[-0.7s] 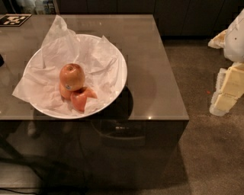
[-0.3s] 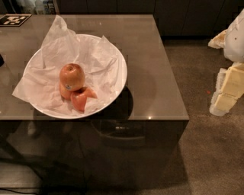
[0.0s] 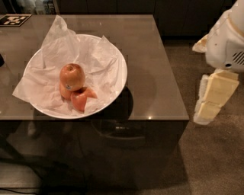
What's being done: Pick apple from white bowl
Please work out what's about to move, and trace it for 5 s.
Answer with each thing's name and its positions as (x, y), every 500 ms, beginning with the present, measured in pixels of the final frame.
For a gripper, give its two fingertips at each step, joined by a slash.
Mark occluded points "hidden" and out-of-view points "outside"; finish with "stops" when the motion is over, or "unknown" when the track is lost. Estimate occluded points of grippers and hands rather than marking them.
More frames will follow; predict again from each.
robot gripper: (201, 121)/(194, 49) (172, 133)/(164, 55) (156, 131)/(151, 54) (140, 121)/(137, 46) (110, 104)/(110, 34) (100, 100)/(101, 31) (88, 94)/(90, 29) (77, 92)/(80, 32) (71, 98)/(74, 45) (68, 97)/(72, 45) (69, 99)/(72, 48)

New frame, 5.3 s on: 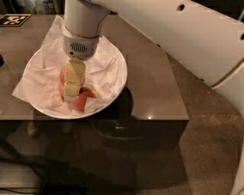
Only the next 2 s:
robot gripper: (70, 100)/(74, 51) (71, 98)/(74, 58) (71, 94)/(73, 62) (72, 90)/(73, 63) (72, 86)/(73, 65)

